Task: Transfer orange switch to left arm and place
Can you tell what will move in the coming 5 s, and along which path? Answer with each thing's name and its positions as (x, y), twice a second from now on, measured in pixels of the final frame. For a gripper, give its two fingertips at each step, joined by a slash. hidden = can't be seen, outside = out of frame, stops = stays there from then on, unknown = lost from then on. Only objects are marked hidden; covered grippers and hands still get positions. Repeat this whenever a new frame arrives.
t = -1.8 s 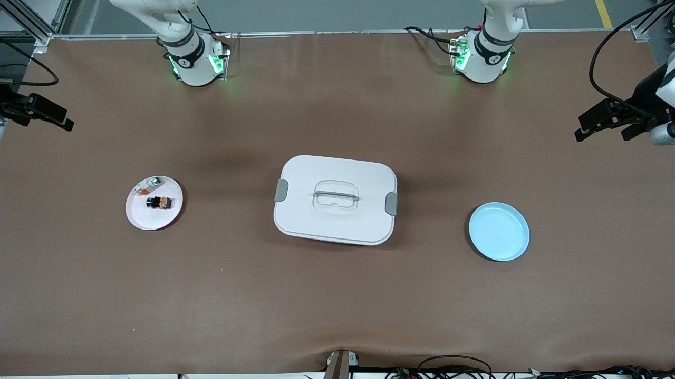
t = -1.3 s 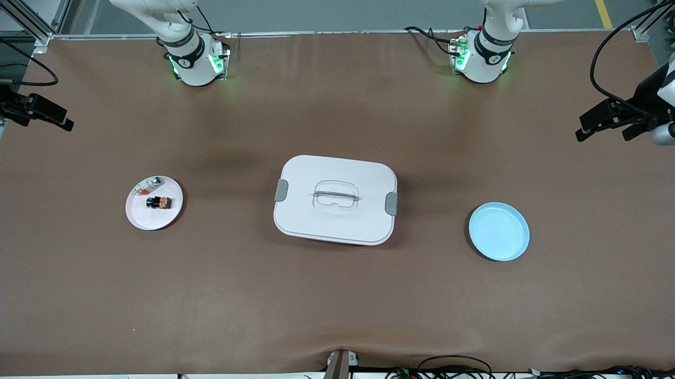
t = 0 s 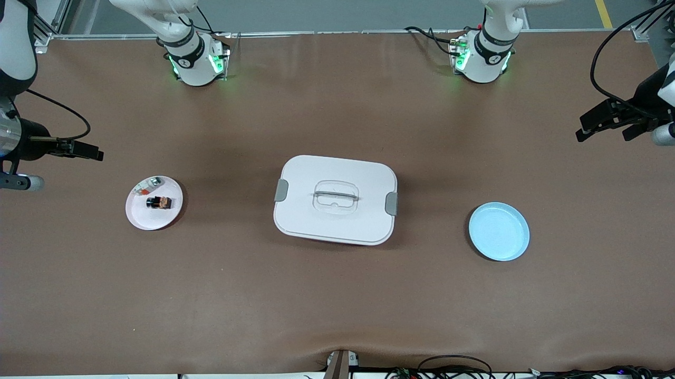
robot's right gripper: (65, 153)/(101, 156) (64, 153)/(100, 157) (74, 163)/(109, 166) (100, 185)/(132, 188) (113, 205)/(142, 209) (126, 209)/(153, 212) (135, 206)/(161, 210) (143, 203)/(168, 207) (146, 201)/(171, 204) stops

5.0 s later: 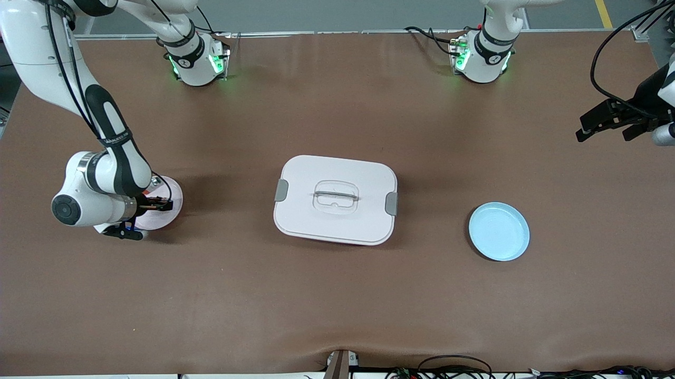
orange and black switch: (159, 202) (156, 203) (155, 204) (171, 199) (198, 191) (226, 183) (260, 177) (298, 172) (338, 168) (371, 166) (390, 167)
robot's left gripper: (579, 138)/(622, 137) (579, 138)/(622, 137) (579, 138)/(622, 137) (579, 138)/(622, 137) (579, 138)/(621, 138) (541, 129)/(578, 135) (477, 112)/(508, 128) (427, 126)/(455, 140) (395, 134)/(421, 142) (385, 148)/(408, 153) (399, 154)/(425, 162)
robot's right gripper: (151, 200)/(170, 203) (146, 200)/(165, 203) (140, 200)/(160, 203) (156, 193)/(176, 198) (178, 183)/(196, 192) (217, 174)/(232, 189) (258, 160)/(273, 180) (290, 154)/(304, 177) (339, 150)/(349, 176) (374, 144)/(381, 170) (393, 146)/(397, 174)

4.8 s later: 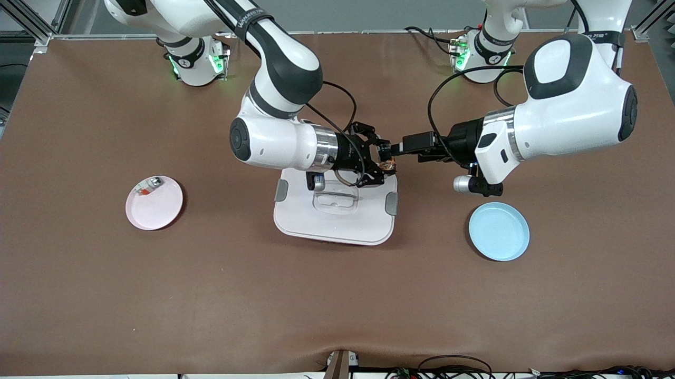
orange and black switch: (385, 166) (397, 168) (406, 167) (411, 168) (412, 168) (415, 168) (431, 168) (446, 168) (467, 170) (486, 171) (502, 170)
robot's left gripper: (392, 151)/(417, 157) (403, 157)/(430, 166) (402, 159)/(429, 168) (404, 162)/(421, 168) (406, 164)/(417, 168) (407, 164)/(417, 168) (412, 165)/(423, 169) (437, 163)/(450, 167) (458, 167)/(472, 170) (480, 173)/(494, 171) (500, 176)/(510, 166)
robot's right gripper: (387, 145)/(392, 172) (403, 147)/(405, 175) (414, 143)/(415, 171) (418, 145)/(418, 174) (420, 147)/(420, 176) (421, 145)/(419, 179) (417, 146)/(415, 185) (380, 153)/(383, 191) (312, 151)/(328, 184) (255, 151)/(282, 172) (216, 155)/(248, 166)

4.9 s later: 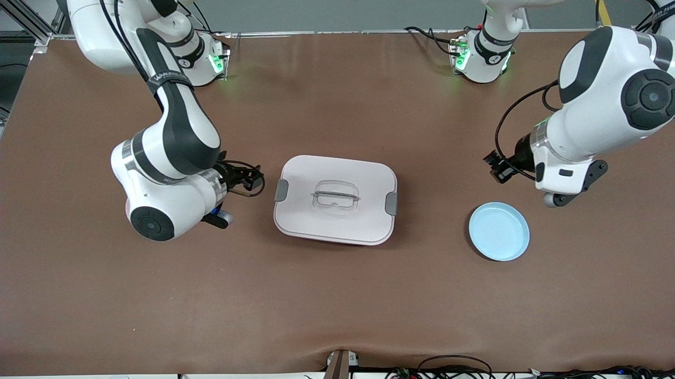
orange and black switch: (496, 169) (519, 173) (516, 195) (523, 205) (518, 213) (512, 215) (508, 219) (505, 224) stops
robot's left gripper: (495, 174)/(506, 165) (523, 183)/(529, 171) (523, 206)/(525, 193) (532, 215)/(532, 203) (525, 222)/(524, 210) (518, 223)/(518, 211) (513, 225)/(513, 214) (510, 232)/(509, 221) (506, 233)/(506, 222) (506, 233)/(506, 222) (509, 242)/(509, 216)
robot's right gripper: (225, 154)/(257, 167) (191, 159)/(225, 164) (139, 159)/(172, 159) (115, 144)/(150, 146) (101, 139)/(138, 142) (95, 140)/(133, 144) (85, 145)/(125, 149) (88, 155)/(128, 159) (70, 148)/(107, 154) (66, 147)/(102, 153) (56, 156)/(91, 156)

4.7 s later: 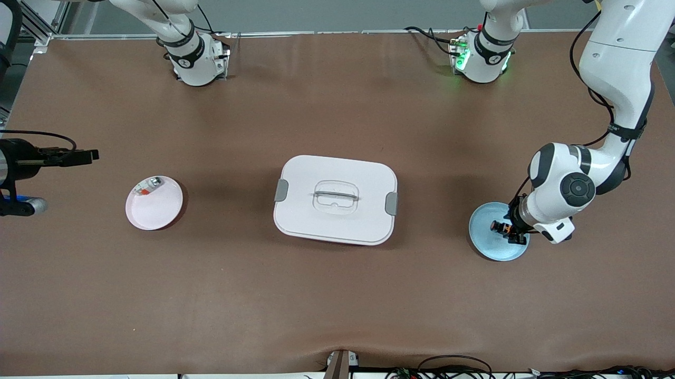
robot's left gripper: (507, 236)/(507, 219) (512, 244)/(512, 217) (521, 238)/(533, 213) (511, 233)/(533, 216) (513, 231)/(540, 222) (529, 225)/(561, 221) (574, 214)/(609, 208) (585, 192)/(624, 185) (584, 181)/(624, 176) (580, 180)/(621, 174) (568, 179)/(609, 175)
robot's right gripper: (61, 151)/(97, 153) (53, 157)/(89, 156) (54, 152)/(93, 153) (39, 154)/(80, 155) (45, 151)/(85, 152) (53, 131)/(92, 133) (53, 131)/(92, 132) (56, 132)/(94, 133) (54, 130)/(92, 131) stops

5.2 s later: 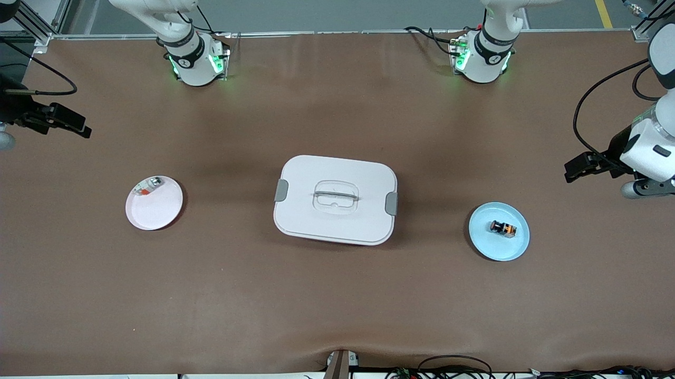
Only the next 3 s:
robot's left gripper: (568, 179)/(610, 175) (569, 179)/(610, 174) (569, 179)/(609, 174) (577, 161)/(619, 156) (583, 139)/(626, 134) stops

